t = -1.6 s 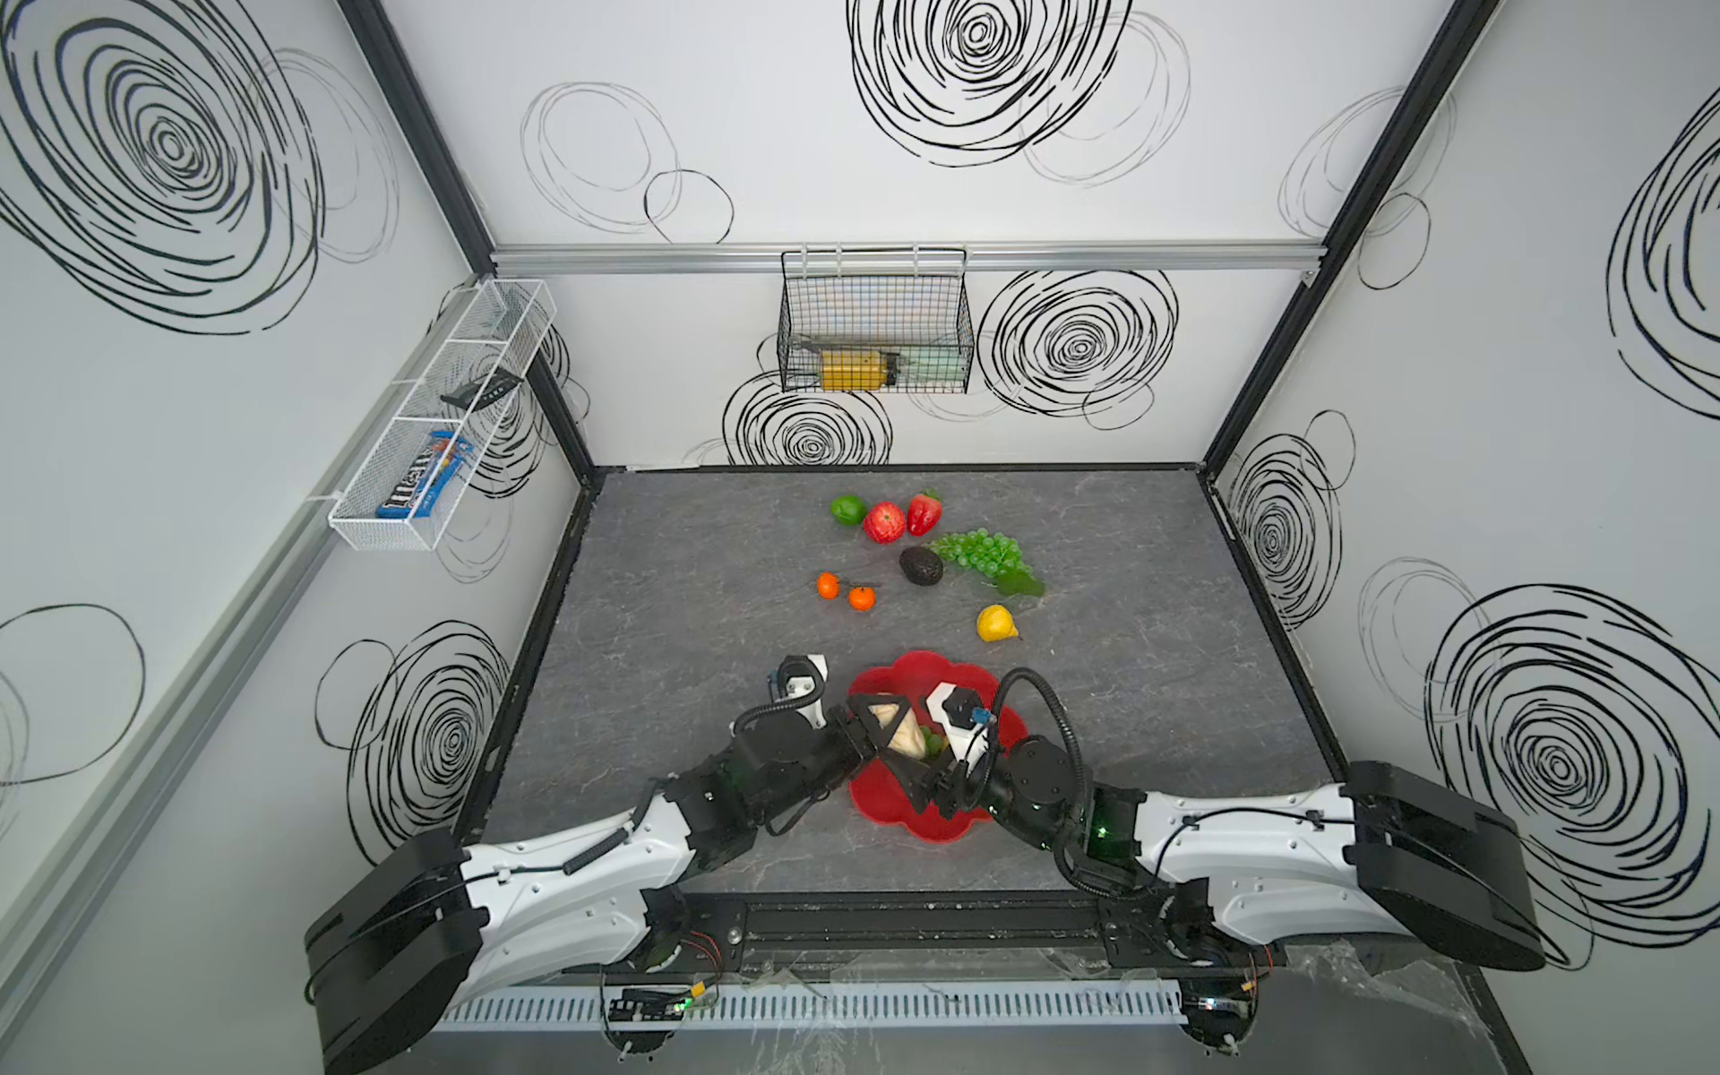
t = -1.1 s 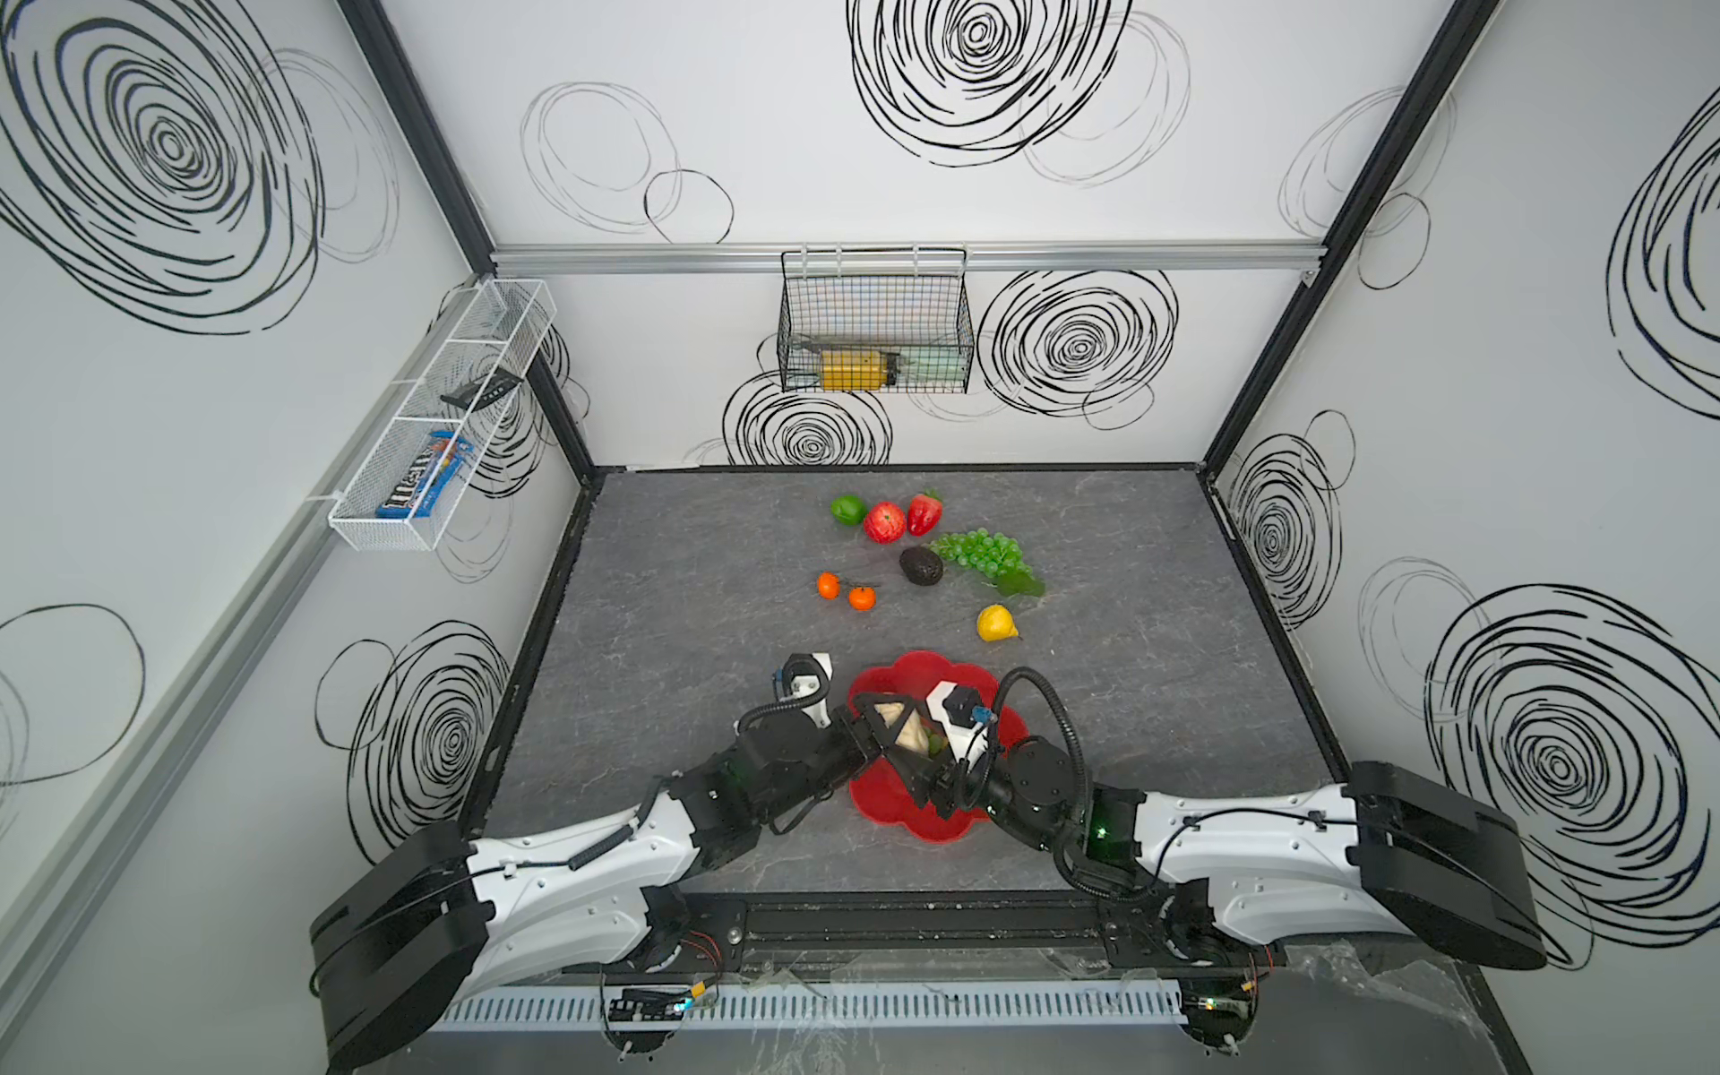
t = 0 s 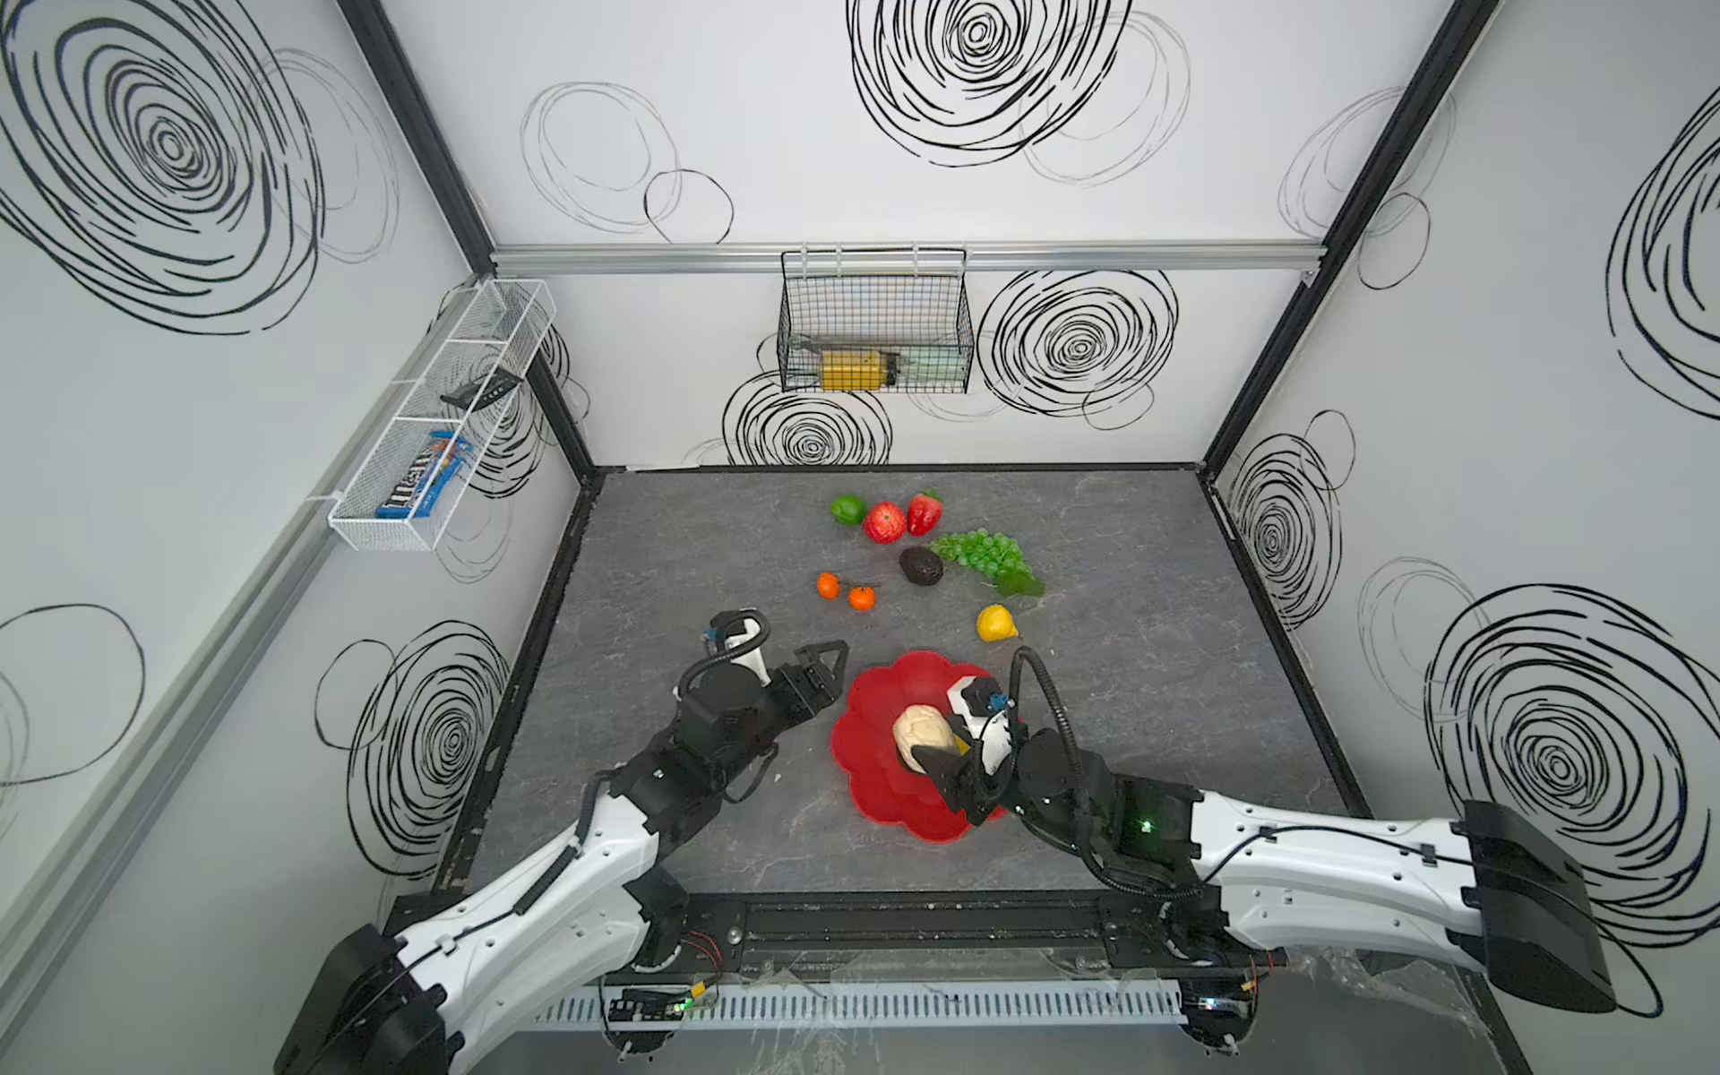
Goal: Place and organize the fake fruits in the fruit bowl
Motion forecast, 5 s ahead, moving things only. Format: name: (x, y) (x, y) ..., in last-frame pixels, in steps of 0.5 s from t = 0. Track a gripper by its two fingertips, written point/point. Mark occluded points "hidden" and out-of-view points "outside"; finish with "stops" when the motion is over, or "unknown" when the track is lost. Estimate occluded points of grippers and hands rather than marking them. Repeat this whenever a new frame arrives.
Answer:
beige pear-like fruit: (922, 734) (923, 764) (924, 795) stops
robot's left gripper: (802, 668)/(844, 646) (739, 671)/(793, 654) (720, 676)/(778, 664) (718, 673)/(776, 662) (718, 673)/(776, 662) (717, 672)/(775, 661) (718, 673)/(776, 662) (719, 674)/(777, 662) (742, 675)/(798, 664) (841, 575)/(897, 568) (873, 528)/(928, 529)
robot's right gripper: (914, 750)/(944, 724) (923, 792)/(950, 765) (919, 807)/(946, 781) (918, 807)/(949, 782) (915, 806)/(951, 779) (913, 807)/(952, 777) (918, 801)/(954, 773) (927, 803)/(963, 774) (936, 770)/(980, 735) (980, 729)/(1026, 701) (1022, 727)/(1065, 703)

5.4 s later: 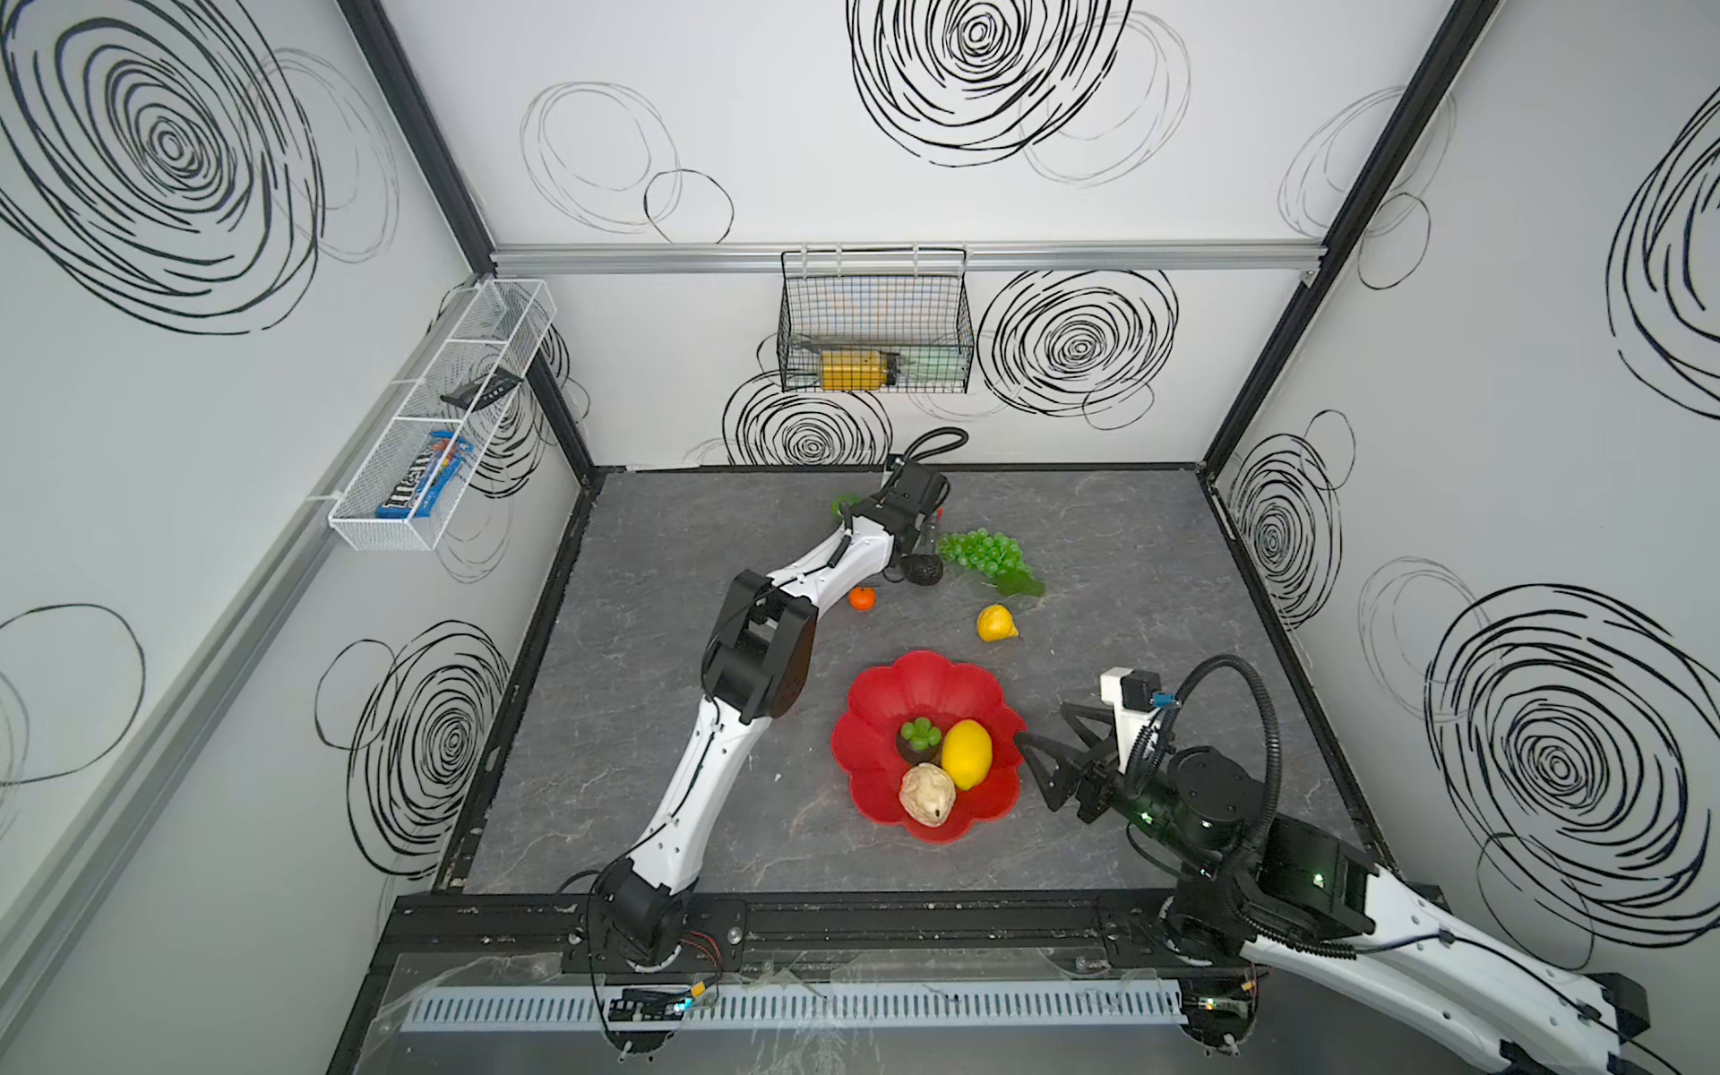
red apple: hidden hidden hidden (860, 564) (866, 618) (864, 675) (860, 691) stops
robot's left gripper: (863, 526)/(916, 529) (859, 525)/(902, 527) (857, 531)/(895, 533) (839, 533)/(881, 531) (858, 635)/(895, 634) (849, 681)/(884, 685) (851, 700)/(885, 706) (849, 698)/(879, 702) (857, 697)/(884, 700) stops
robot's right gripper: (1017, 735)/(1062, 711) (1016, 738)/(1061, 714) (1014, 739)/(1060, 714) (1003, 738)/(1051, 714) (968, 756)/(1012, 706) (912, 738)/(944, 677) (880, 744)/(901, 673) (896, 722)/(910, 680) (899, 715)/(905, 694) stops

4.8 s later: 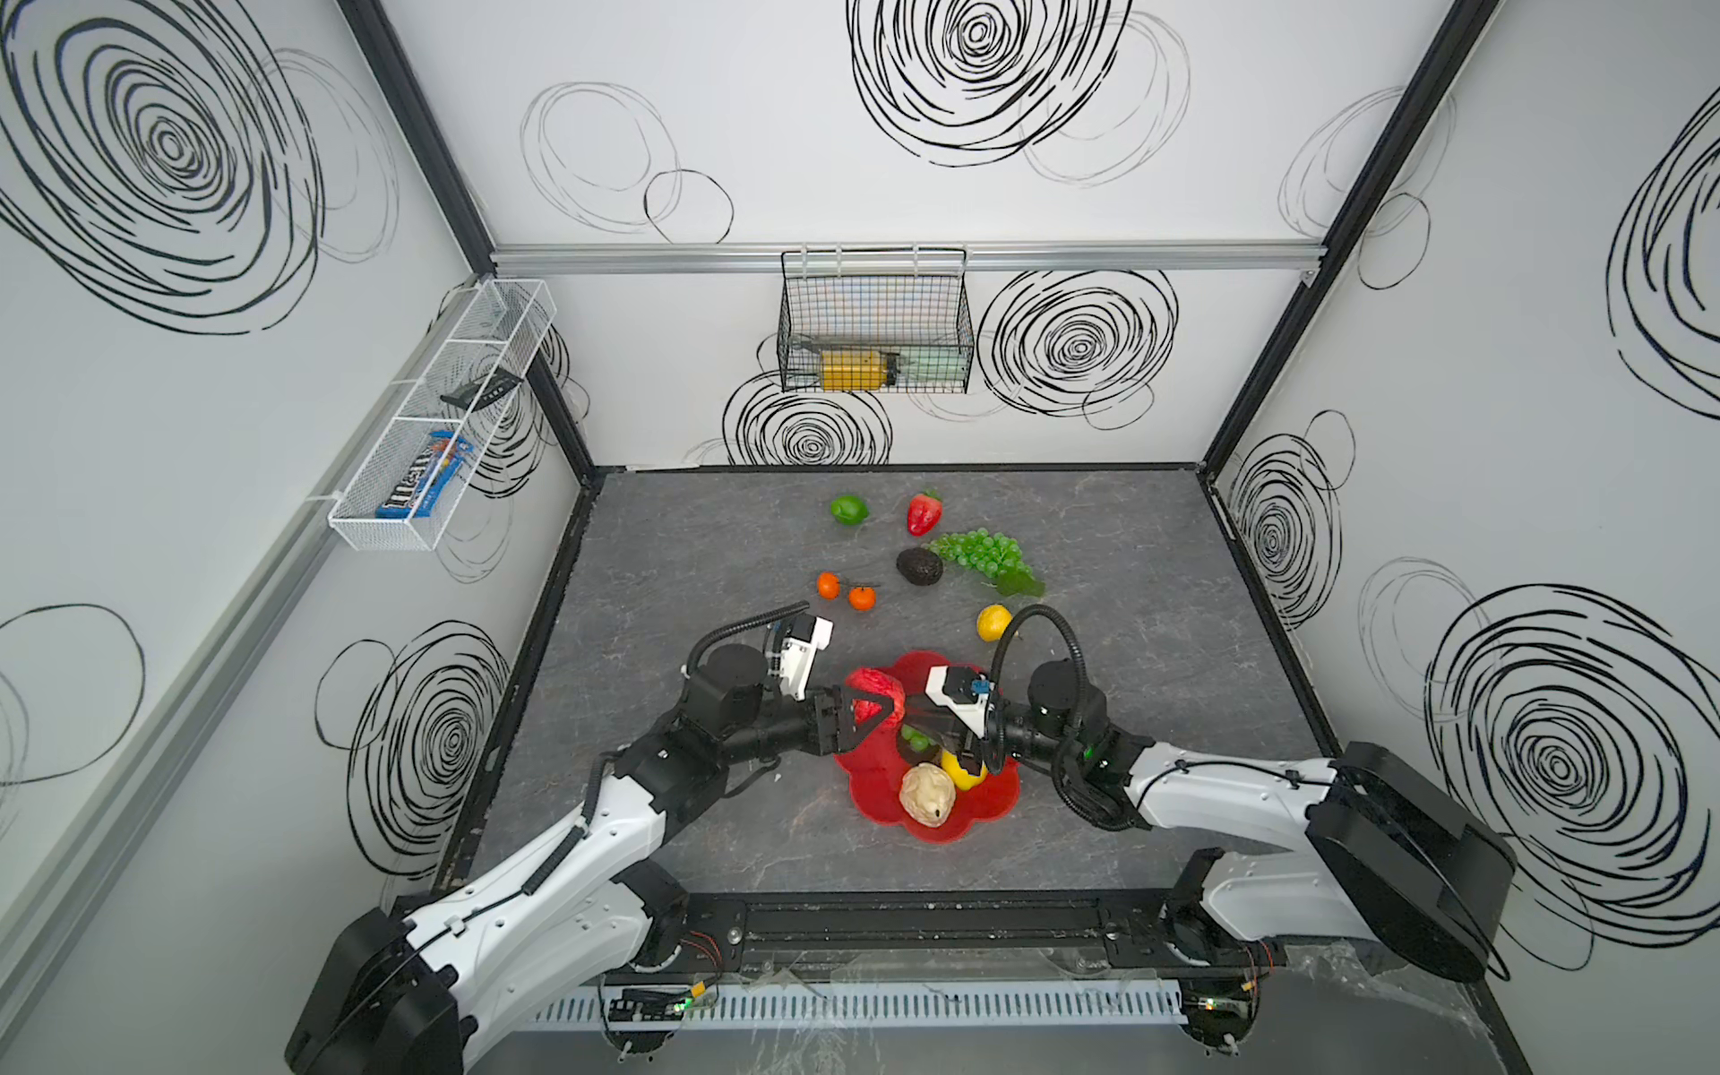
red apple: (873, 696) (872, 696) (871, 696) (872, 726) (872, 756) (877, 761) (879, 763) (880, 765) hidden hidden hidden
robot's left gripper: (866, 702)/(892, 706) (865, 700)/(894, 704) (810, 667)/(857, 672) (724, 670)/(782, 657) (707, 684)/(766, 673) stops
robot's right gripper: (897, 715)/(901, 701) (895, 711)/(896, 709) (891, 719)/(892, 718) (897, 750)/(897, 749) (889, 782)/(889, 781) (895, 781)/(896, 780) (896, 777)/(897, 776) (891, 783)/(897, 776) (887, 791)/(893, 783) stops

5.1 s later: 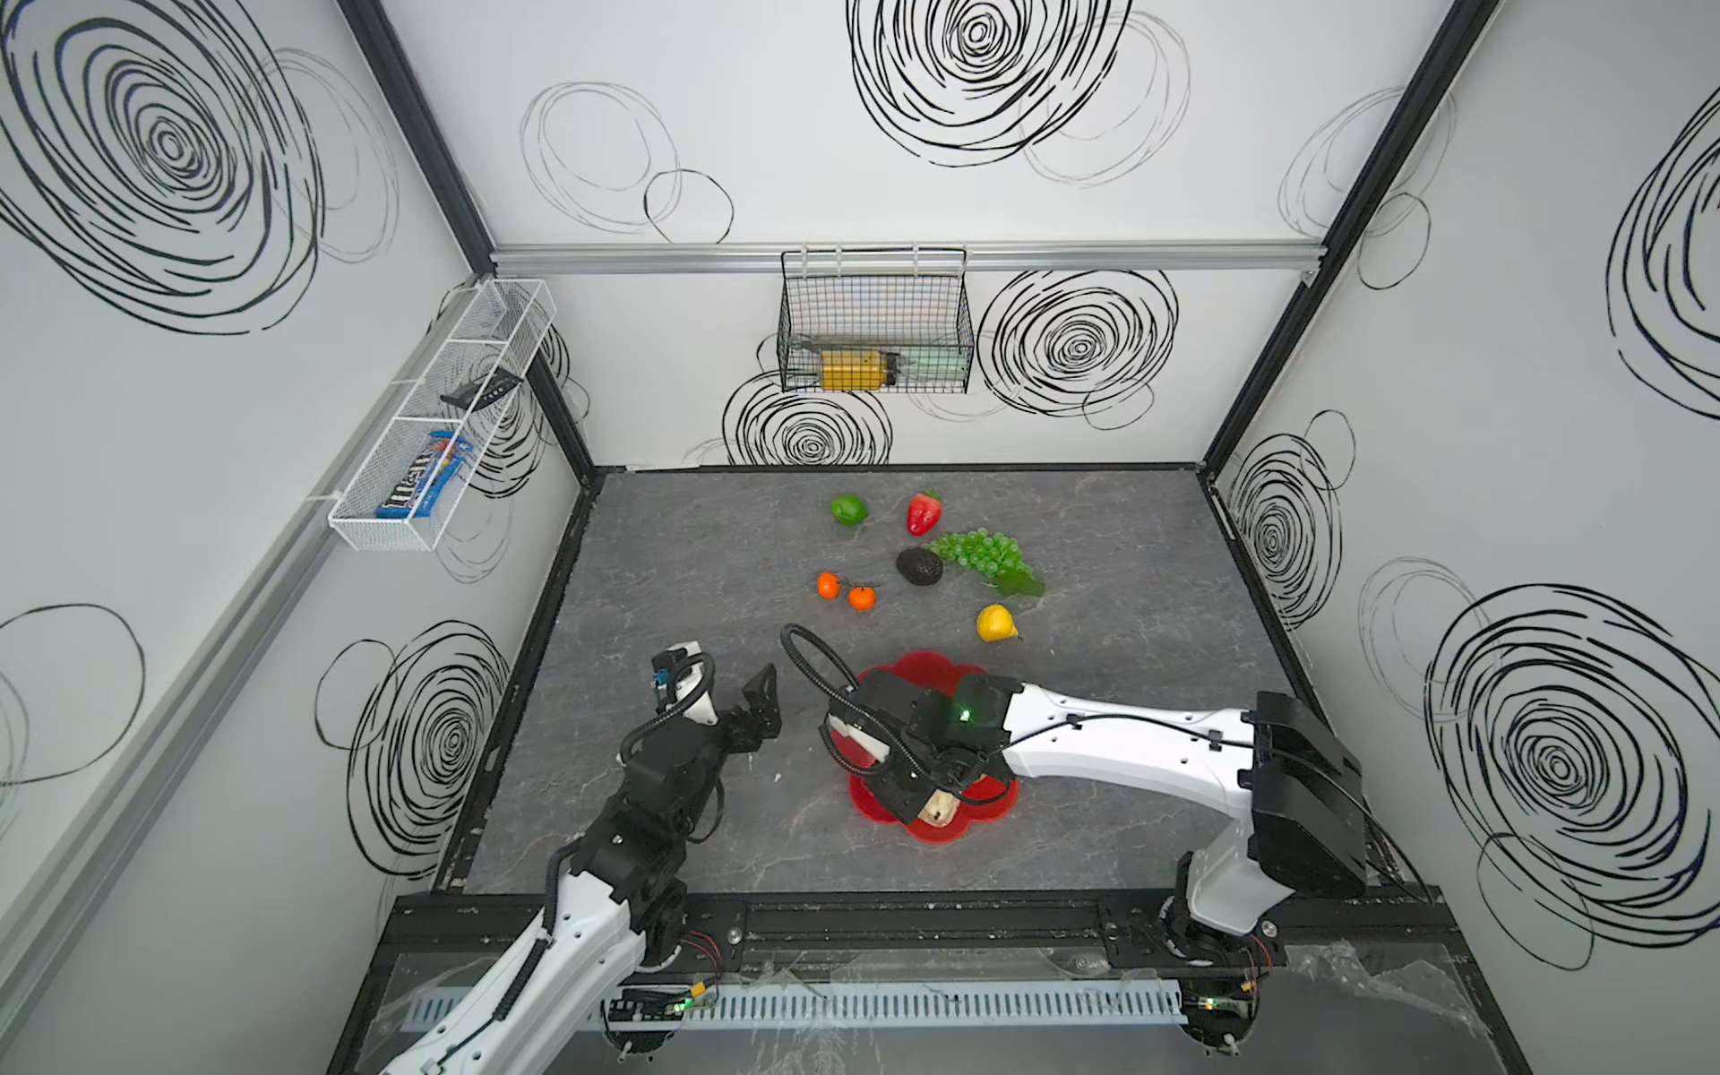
robot's left gripper: (713, 677)/(771, 669) (713, 677)/(772, 669) (717, 681)/(777, 673) (785, 648)/(846, 646) (885, 568)/(945, 568) (909, 569)/(965, 572) (899, 571)/(954, 573) (874, 578)/(924, 578) (882, 568)/(921, 569) (886, 563)/(915, 563) (899, 552)/(928, 554)
robot's right gripper: (879, 791)/(887, 782) (872, 793)/(882, 781) (876, 764)/(892, 745) (988, 640)/(1014, 629) (1036, 669)/(1075, 660) (1043, 682)/(1080, 675) (1038, 692)/(1072, 685) stops

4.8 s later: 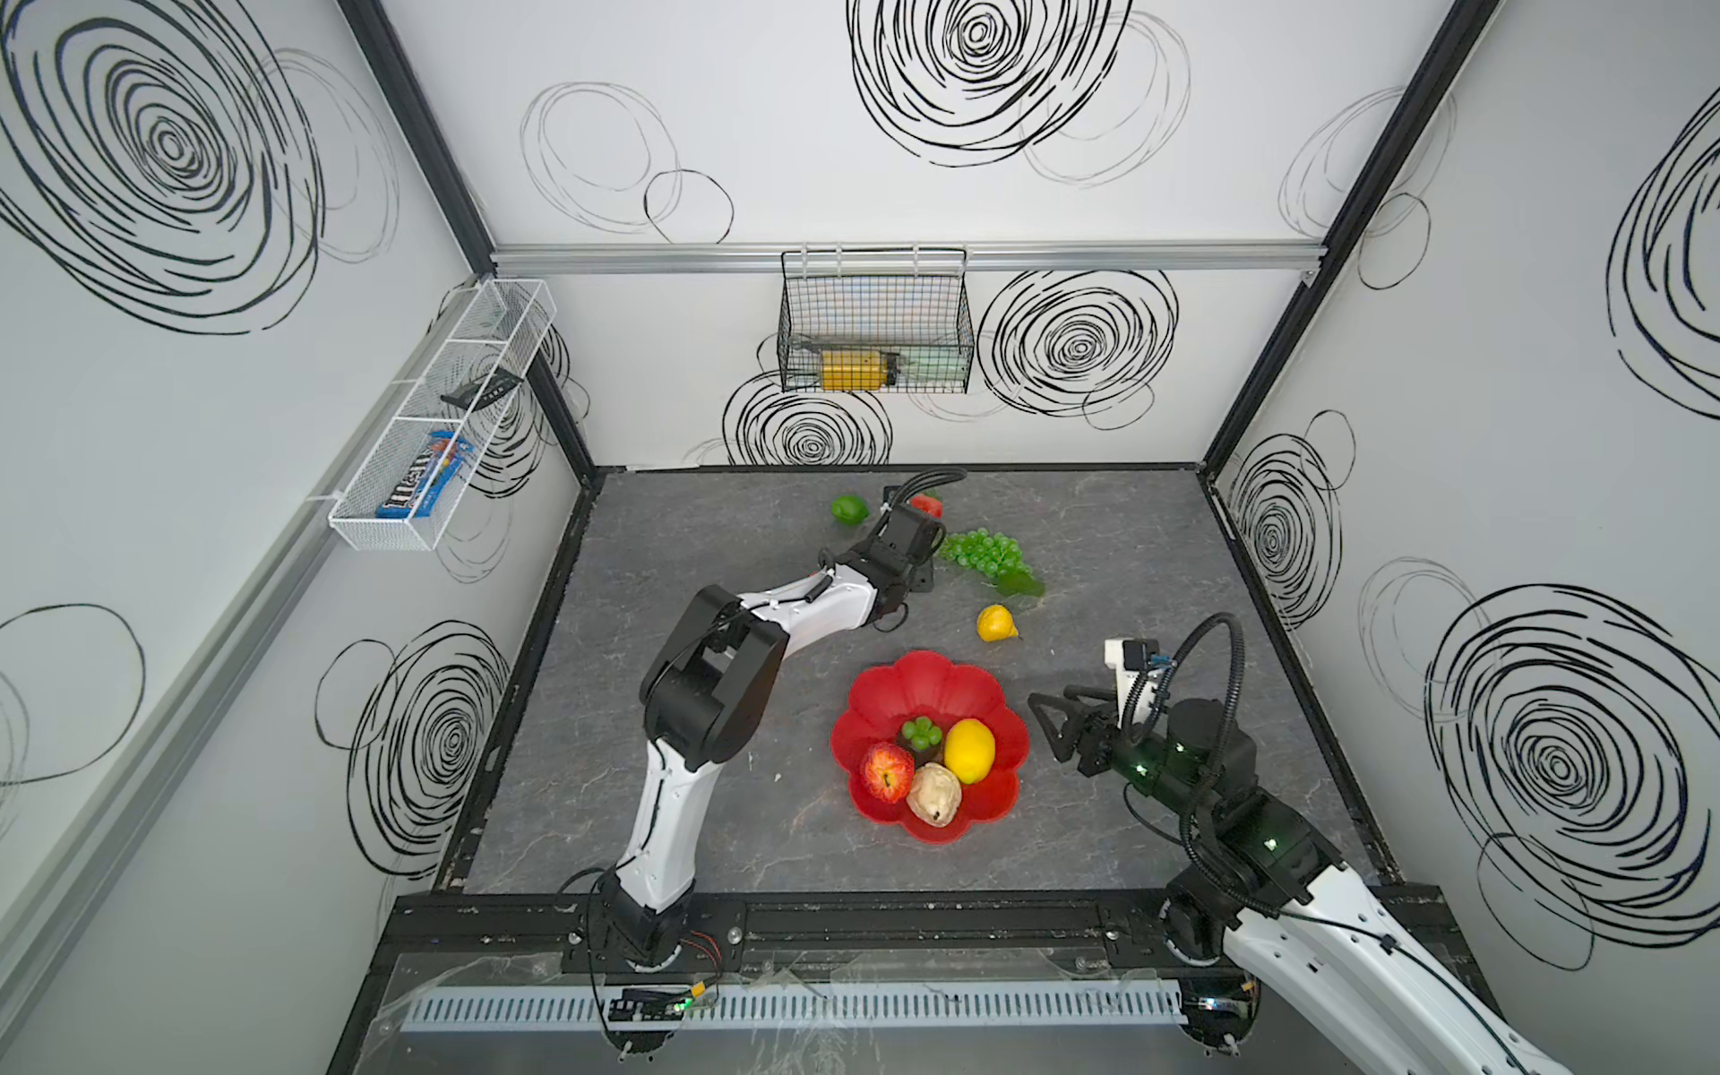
dark avocado: hidden hidden (943, 662) (956, 682) (962, 691) (963, 686) (957, 673) (905, 692) (863, 704) hidden hidden
robot's left gripper: (892, 556)/(920, 556) (916, 604)/(942, 616) (937, 661)/(960, 684) (942, 670)/(965, 697) (951, 681)/(975, 714) (945, 673)/(984, 727) (836, 640)/(892, 673) (717, 655)/(783, 655) (691, 662)/(759, 653) stops
robot's right gripper: (1031, 698)/(1065, 691) (1025, 678)/(1057, 670) (986, 676)/(1008, 669) (956, 689)/(982, 684) (945, 689)/(964, 685) (949, 683)/(967, 676) (946, 670)/(971, 658) (877, 694)/(901, 673) (839, 709)/(861, 682) (841, 726)/(861, 697) (841, 733)/(860, 703)

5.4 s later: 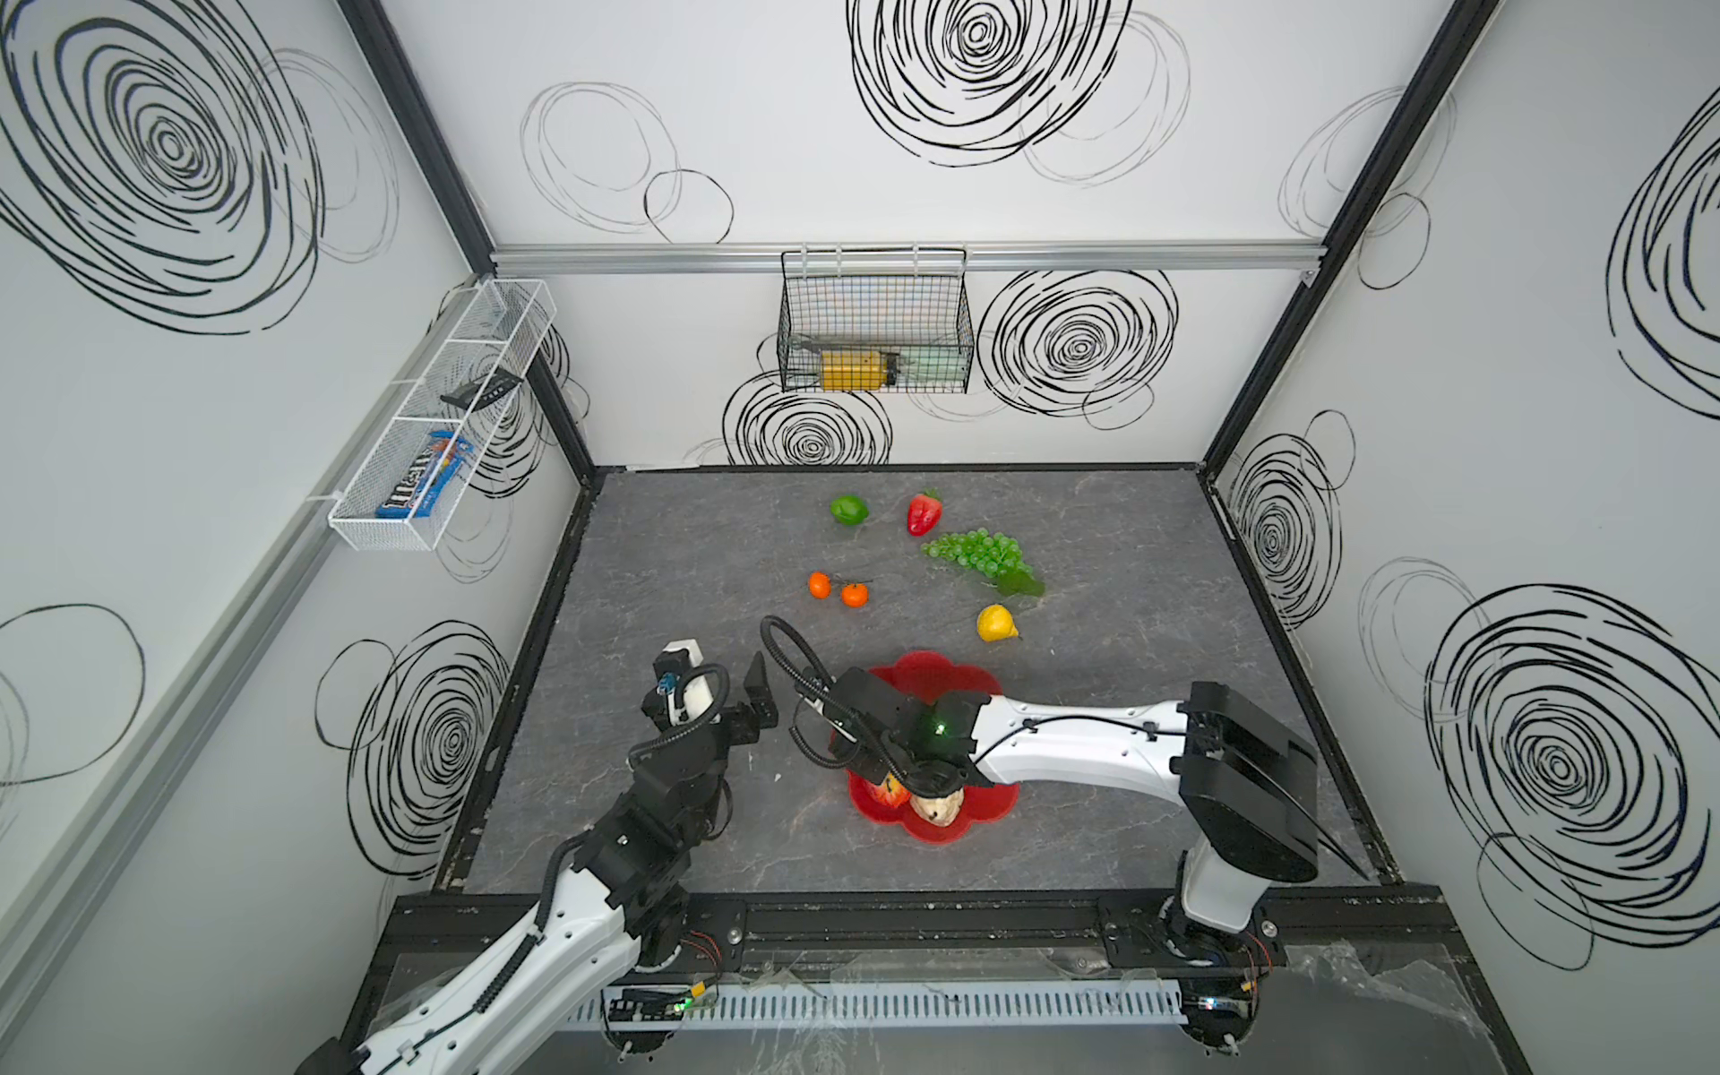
robot's left gripper: (689, 665)/(759, 655) (688, 665)/(756, 655) (689, 666)/(756, 656) (689, 666)/(756, 657) (693, 668)/(759, 659) (751, 647)/(814, 642) (807, 544)/(857, 528) (820, 517)/(858, 491) (827, 511)/(868, 485) (845, 513)/(872, 498) (837, 525)/(863, 511)
robot's right gripper: (839, 736)/(859, 703) (838, 746)/(857, 712) (833, 749)/(856, 707) (823, 747)/(855, 693) (859, 689)/(897, 655) (951, 636)/(994, 621) (1005, 678)/(1045, 663) (1008, 697)/(1045, 680) stops

